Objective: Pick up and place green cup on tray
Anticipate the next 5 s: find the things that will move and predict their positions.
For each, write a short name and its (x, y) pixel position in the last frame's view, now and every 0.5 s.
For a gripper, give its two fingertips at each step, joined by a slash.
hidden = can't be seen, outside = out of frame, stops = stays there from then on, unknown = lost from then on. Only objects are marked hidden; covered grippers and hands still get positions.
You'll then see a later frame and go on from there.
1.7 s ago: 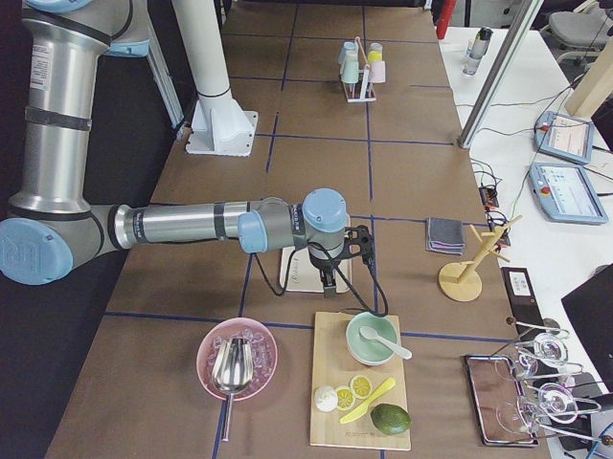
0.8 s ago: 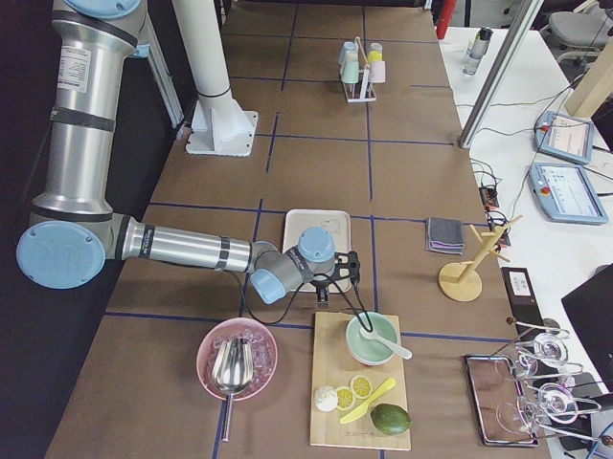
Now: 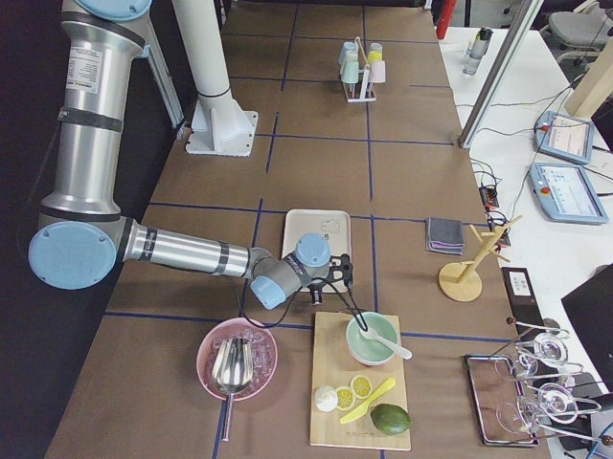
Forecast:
cream rectangular tray: (316, 251) (315, 246) (313, 241) (319, 229) (333, 206) (335, 173) (338, 141) (334, 137) (329, 139) stops
robot's right gripper: (315, 281)/(317, 300) (316, 285)/(317, 292) (318, 284)/(318, 286) (322, 268)/(322, 270) (335, 241)/(335, 242) (345, 196)/(345, 197) (341, 164)/(341, 165) (331, 159)/(331, 160) (327, 161)/(327, 162) (327, 164)/(327, 165) (330, 157)/(329, 169)

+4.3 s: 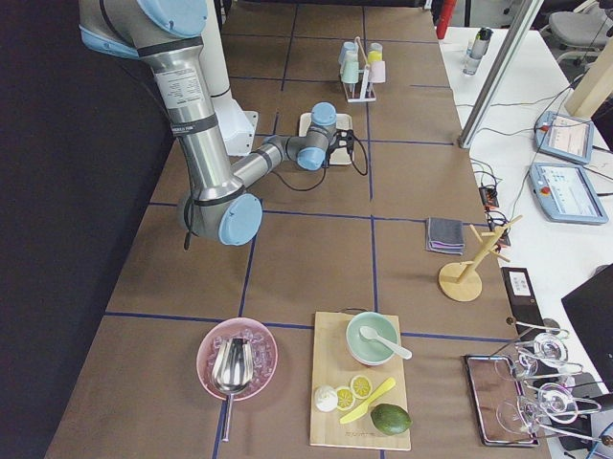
robot's left gripper: outside outside outside outside outside outside outside outside (384, 9)/(368, 17) (369, 31)/(350, 39) (365, 39)/(345, 46)
robot's right gripper: (326, 163)/(326, 164) (328, 160)/(328, 167) (342, 151)/(341, 170) (367, 168)/(372, 189) (357, 222)/(369, 246) (313, 278)/(321, 308) (305, 286)/(314, 318) (306, 284)/(314, 316) (305, 284)/(314, 316) stops

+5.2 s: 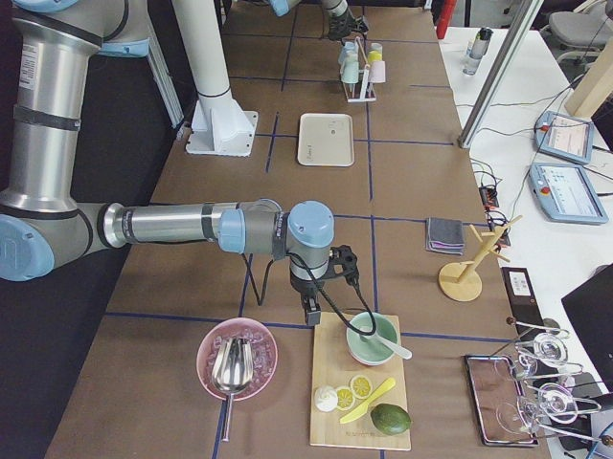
light green cup: (350, 72) (350, 72) (350, 72) (350, 72) (350, 72) (350, 72) (350, 72) (350, 71) (351, 68) (352, 66) (352, 54)
robot's left gripper: (365, 40)/(346, 45) (361, 43)/(344, 41) (355, 53)/(340, 48) (355, 61)/(341, 54) (358, 67)/(344, 61) (358, 70)/(344, 64) (359, 78)/(346, 72) (360, 80)/(346, 75) (360, 80)/(349, 76) (360, 76)/(351, 73) (362, 68)/(353, 66)

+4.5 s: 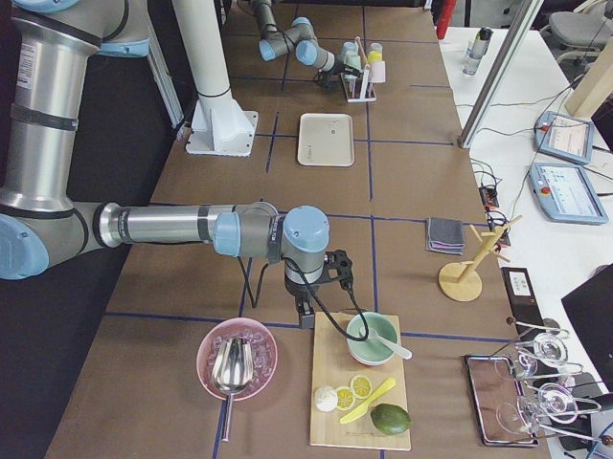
light green cup: (351, 66) (352, 55) (352, 44) (352, 32) (342, 48) (340, 64) (340, 79) (338, 95) (338, 108) (338, 118) (339, 121)
robot's left gripper: (360, 76)/(351, 74) (361, 69)/(352, 67) (361, 57)/(352, 56) (361, 44)/(352, 44) (353, 50)/(342, 57) (348, 62)/(337, 71) (349, 81)/(339, 89) (348, 97)/(339, 103) (348, 114)/(338, 121) (346, 120)/(337, 128) (346, 120)/(336, 128)

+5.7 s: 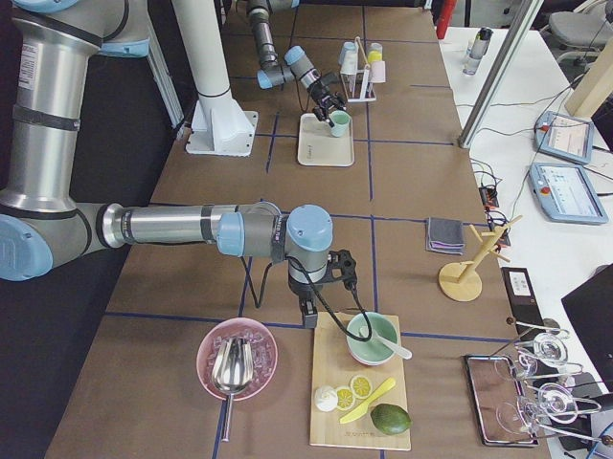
robot's left gripper: (347, 119)/(335, 128) (346, 119)/(334, 128) (339, 124)/(327, 132) (338, 122)/(323, 132) (341, 112)/(324, 121) (350, 95)/(334, 105) (354, 69)/(337, 79) (367, 32)/(349, 43) (376, 0)/(363, 11) outside outside

